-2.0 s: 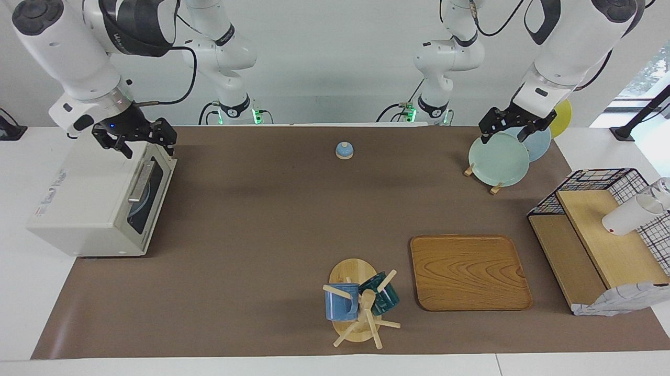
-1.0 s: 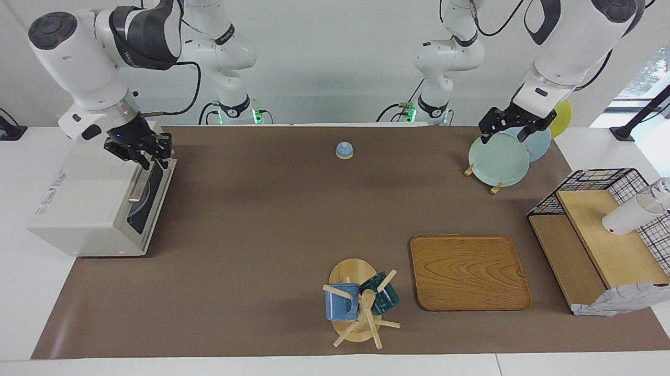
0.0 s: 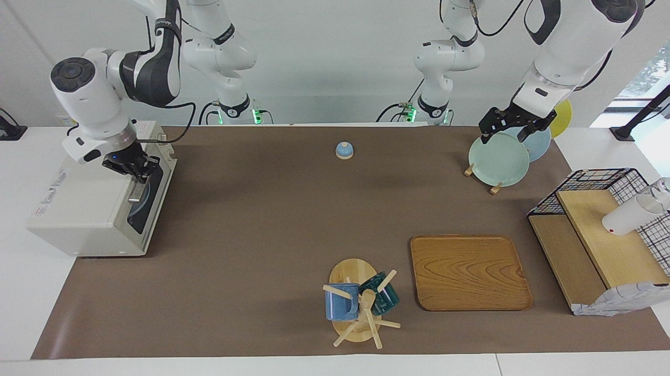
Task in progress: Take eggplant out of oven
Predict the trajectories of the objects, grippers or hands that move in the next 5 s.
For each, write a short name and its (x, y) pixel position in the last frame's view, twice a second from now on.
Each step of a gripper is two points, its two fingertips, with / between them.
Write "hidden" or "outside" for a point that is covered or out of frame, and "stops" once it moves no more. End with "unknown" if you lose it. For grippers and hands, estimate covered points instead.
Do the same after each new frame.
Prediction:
oven door with glass window: (146, 200) (146, 200) (154, 201) (174, 206) (183, 211) stops
light blue plate: (129, 197) (129, 197) (130, 197) (136, 198) (143, 198) (145, 198) (148, 200) (149, 200) (188, 198) (273, 185) (335, 189)
dark purple eggplant: hidden hidden hidden (140, 196) (149, 196) (153, 197) (153, 198) (154, 198) (191, 194) (274, 183) (336, 188)
robot's right gripper: (143, 180)/(143, 180) (145, 181)/(145, 181) (162, 185)/(162, 185) (203, 211)/(204, 211) (212, 220)/(212, 220) (223, 213)/(226, 213) (175, 198)/(189, 199) (176, 202)/(187, 202) (217, 190)/(218, 189) (304, 173)/(305, 173) (364, 185)/(365, 185)

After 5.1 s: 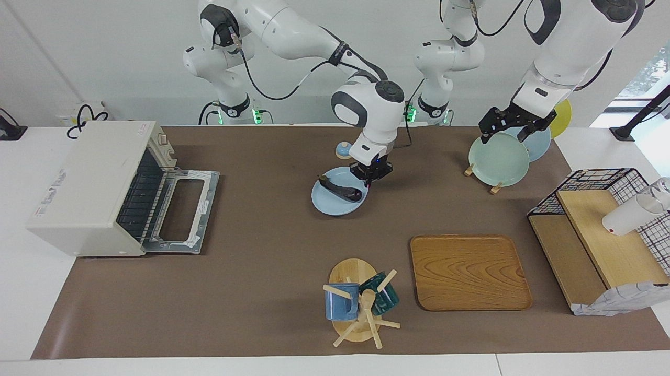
oven door with glass window: (183, 211) (183, 211) (183, 211) (183, 211) (183, 211) (183, 210) (174, 206) (155, 201) (147, 200) stops
light blue plate: (340, 191) (341, 203) stops
dark purple eggplant: (341, 190) (343, 203) (347, 206) (347, 206) (347, 206) (347, 206) (347, 206) (347, 206) (348, 206) (350, 206) (377, 209)
robot's left gripper: (486, 141)/(520, 139) (486, 141)/(520, 139) (486, 141)/(520, 139) (482, 141)/(515, 138) (417, 155)/(446, 149) (352, 188)/(375, 176) (334, 204)/(353, 190) (341, 210)/(358, 196) (340, 212)/(354, 201) (344, 210)/(350, 205) (364, 212)/(371, 207)
robot's right gripper: (366, 187)/(367, 187) (368, 201)/(370, 201) (320, 205)/(331, 205) (243, 214)/(243, 214) (222, 216)/(222, 216) (212, 215)/(212, 215) (202, 203)/(202, 203) (163, 185)/(163, 185) (143, 179)/(143, 179) (144, 158)/(144, 158) (147, 158)/(173, 155)

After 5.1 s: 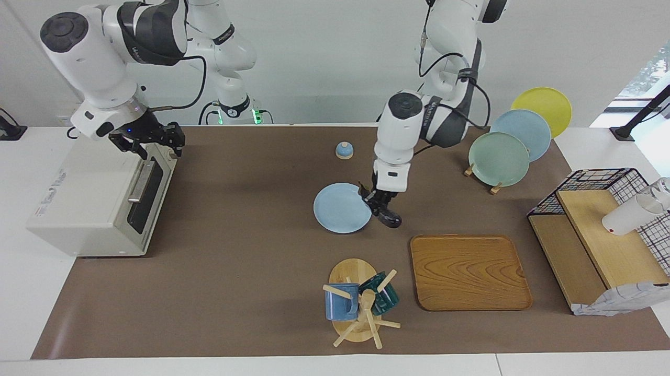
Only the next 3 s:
dark purple eggplant: (381, 210) (457, 229) (471, 253) (466, 265) stops
robot's left gripper: (373, 214)/(380, 209) (451, 231)/(459, 228) (464, 254)/(473, 252) (460, 267)/(469, 265) (475, 250)/(503, 245) (496, 185)/(527, 180) (481, 156)/(511, 152)
robot's right gripper: (147, 157)/(177, 154) (140, 152)/(177, 150) (141, 148)/(177, 146) (131, 144)/(167, 144) (128, 142)/(164, 142) (122, 144)/(160, 144) (118, 148)/(155, 149)

